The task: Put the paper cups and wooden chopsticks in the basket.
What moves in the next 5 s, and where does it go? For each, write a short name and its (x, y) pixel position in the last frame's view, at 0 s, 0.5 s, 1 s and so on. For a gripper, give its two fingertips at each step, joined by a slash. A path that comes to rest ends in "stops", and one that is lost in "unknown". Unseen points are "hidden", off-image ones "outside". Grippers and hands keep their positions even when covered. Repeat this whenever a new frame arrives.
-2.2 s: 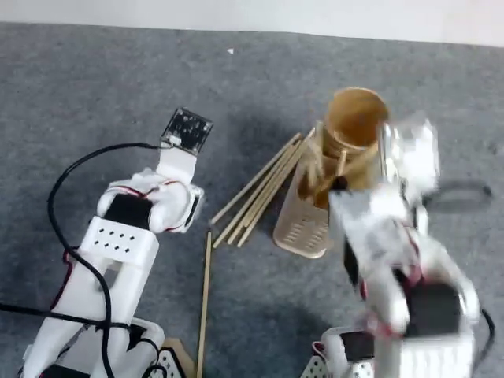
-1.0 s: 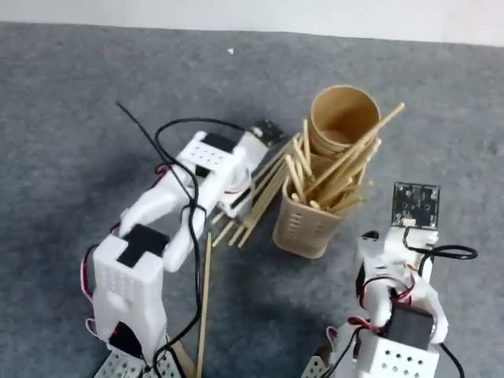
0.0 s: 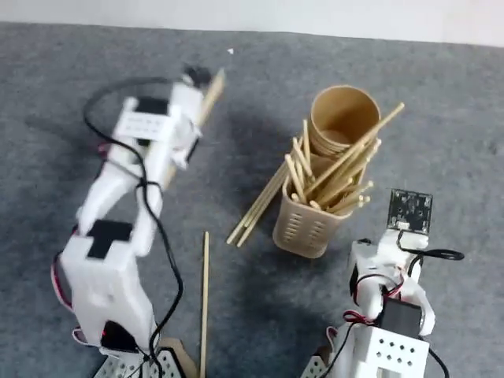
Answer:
wooden chopstick: (192, 129) (198, 100) (391, 79) (376, 113) (362, 146) (357, 160) (357, 160) (354, 157) (355, 153) (357, 155) (360, 161)
wooden chopstick: (194, 134) (203, 102) (387, 91) (375, 122) (363, 153) (358, 165) (358, 165) (356, 162) (357, 158) (358, 161) (361, 165)
left gripper: (187, 135)/(192, 139) (193, 113)/(200, 115) (335, 132)/(343, 140) (270, 123)/(288, 131) (205, 114)/(233, 122) (196, 140)/(222, 149) (224, 191)/(241, 201) (246, 201)/(258, 213) (248, 191)/(261, 202) (240, 175)/(257, 185) (241, 159)/(259, 166)
right gripper: (366, 240)/(396, 244) (361, 246)/(389, 250) (361, 244)/(391, 249) (360, 244)/(390, 249) (359, 243)/(388, 248) (358, 244)/(387, 249) (357, 246)/(386, 250) (357, 246)/(386, 250) (357, 246)/(386, 250) (358, 242)/(389, 246) (358, 224)/(396, 225)

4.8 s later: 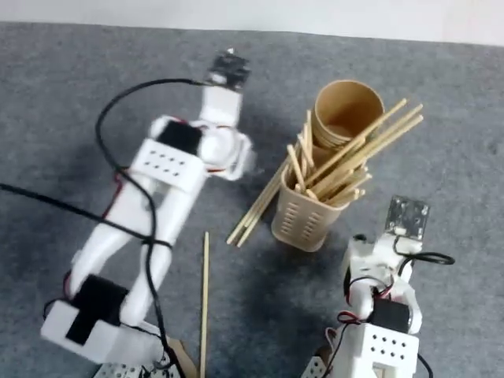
beige plastic basket: (319, 191) (318, 192) (320, 195) (326, 202) stops
stack of brown paper cups: (348, 119) (350, 120) (359, 126) (372, 138) (366, 140) stops
wooden chopstick: (350, 150) (350, 152) (358, 159) (367, 170) (363, 171) stops
wooden chopstick: (358, 157) (362, 167) (370, 177) (378, 191) (377, 190) stops
wooden chopstick: (359, 162) (364, 170) (372, 182) (379, 197) (377, 196) stops
wooden chopstick: (272, 186) (272, 186) (272, 186) (272, 186) (272, 186) (272, 186) (272, 186) (272, 186) (285, 176) (263, 113) (291, 72)
wooden chopstick: (277, 194) (277, 194) (277, 194) (277, 194) (277, 194) (277, 194) (277, 194) (277, 194) (290, 187) (246, 133) (279, 89)
wooden chopstick: (275, 183) (275, 183) (275, 183) (275, 183) (275, 183) (275, 183) (275, 183) (275, 183) (287, 175) (261, 111) (288, 70)
left gripper: (232, 158)/(252, 164) (255, 162)/(271, 169) (272, 163)/(286, 171) (283, 166)/(297, 175) (270, 162)/(284, 171) (225, 156)/(242, 162) (246, 193)/(261, 206) (249, 198)/(265, 216) (268, 197)/(274, 203) (249, 132)/(254, 136) (276, 87)/(283, 91)
right gripper: (360, 235)/(394, 239) (356, 206)/(400, 204) (358, 199)/(404, 197) (366, 205)/(408, 203) (378, 209)/(417, 209) (382, 230)/(415, 235) (383, 258)/(404, 266) (381, 260)/(402, 268) (381, 260)/(402, 268) (378, 259)/(399, 267) (373, 261)/(395, 267)

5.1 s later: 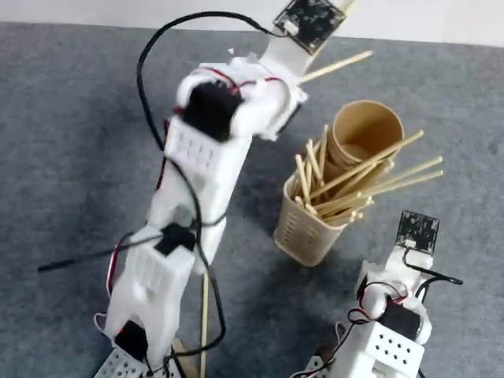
wooden chopstick: (374, 188) (374, 188) (374, 188) (365, 191) (359, 193) stops
wooden chopstick: (374, 194) (374, 194) (374, 194) (364, 196) (355, 198) (350, 201) stops
wooden chopstick: (303, 67) (437, 91) (406, 67) (386, 110) (366, 132) (349, 126) (345, 123) stops
wooden chopstick: (295, 81) (429, 116) (425, 70) (438, 160) (425, 236) (396, 269) stops
wooden chopstick: (301, 65) (435, 87) (402, 63) (373, 125) (303, 190) (221, 233) (219, 234) (219, 234) (219, 234) (219, 234) (230, 193)
wooden chopstick: (205, 307) (205, 307) (205, 307) (205, 307) (205, 307) (205, 307) (205, 307) (205, 314) (204, 340) (205, 334) (112, 148)
left gripper: (288, 80)/(295, 85) (392, 120)/(398, 127) (390, 77)/(400, 83) (378, 65)/(391, 73) (346, 55)/(361, 66) (297, 70)/(313, 84) (255, 138)/(274, 149) (206, 222)/(225, 233) (188, 251)/(202, 263) (198, 248)/(205, 254) (219, 200)/(224, 205)

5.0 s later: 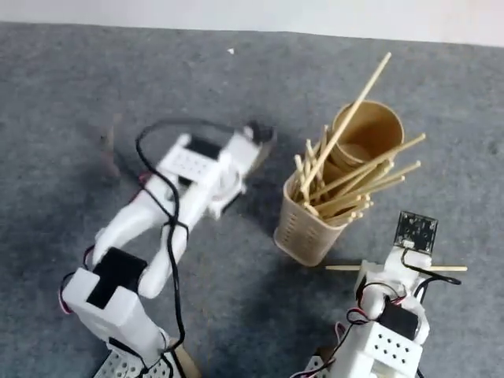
wooden chopstick: (359, 193) (359, 193) (359, 193) (359, 193) (349, 196) (346, 197) (346, 197) hidden hidden (346, 197) (346, 197)
wooden chopstick: (345, 123) (345, 123) hidden hidden (345, 123) (345, 123) (343, 124) (343, 124) (333, 121) hidden hidden
wooden chopstick: (230, 193) hidden (441, 89) (443, 67) (369, 121) (354, 132) (353, 132) (352, 131) (342, 128) (324, 155) (320, 166)
wooden chopstick: (112, 148) (24, 105) stops
left gripper: (219, 200)/(224, 205) (256, 75)/(262, 80) (402, 118)/(408, 124) (409, 102)/(417, 109) (339, 64)/(353, 78) (314, 125)/(329, 137) (319, 161)/(333, 175) (323, 170)/(339, 190) (316, 163)/(328, 177) (297, 138)/(307, 147) (211, 132)/(224, 137)

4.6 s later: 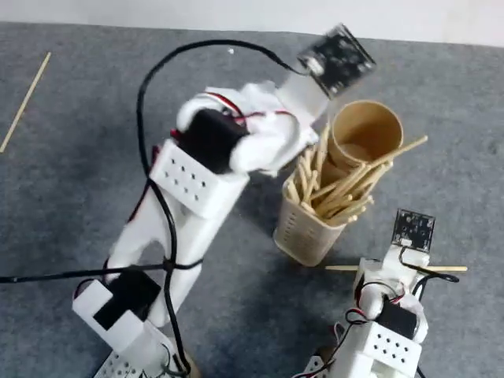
wooden chopstick: (320, 161) (320, 167) (319, 173) (319, 177) stops
left gripper: (293, 132)/(303, 140) (191, 131)/(204, 137) (88, 131)/(105, 133) (5, 131)/(22, 131) (0, 134)/(8, 135) (0, 135)/(17, 142) (0, 135)/(12, 140) (0, 135)/(6, 138) (6, 135)/(17, 138) (61, 120)/(77, 122) (157, 141)/(173, 148)

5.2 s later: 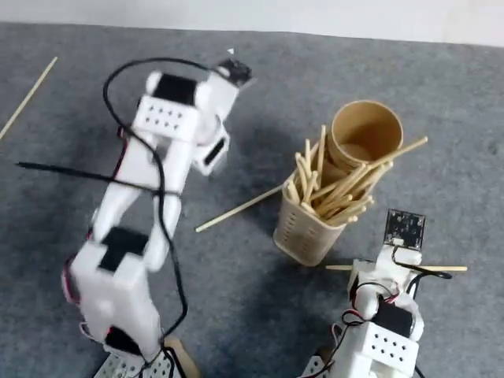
wooden chopstick: (254, 201) (254, 201) (254, 199) (254, 197) (251, 197) (249, 197) (226, 118) (336, 80) (388, 135) (383, 154) (370, 162)
left gripper: (202, 161)/(217, 171) (216, 209)/(227, 225) (212, 199)/(222, 212) (208, 189)/(218, 199) (215, 198)/(223, 205) (222, 206)/(227, 211) (205, 141)/(211, 145) (300, 128)/(307, 133) (345, 137)/(358, 141) (274, 124)/(292, 129) (202, 120)/(221, 126)
right gripper: (364, 259)/(386, 264) (361, 260)/(383, 264) (361, 260)/(383, 264) (361, 260)/(383, 264) (361, 260)/(383, 264) (361, 260)/(383, 264) (361, 260)/(383, 264) (361, 260)/(383, 264) (361, 260)/(383, 264) (372, 215)/(410, 219) (390, 166)/(444, 170)

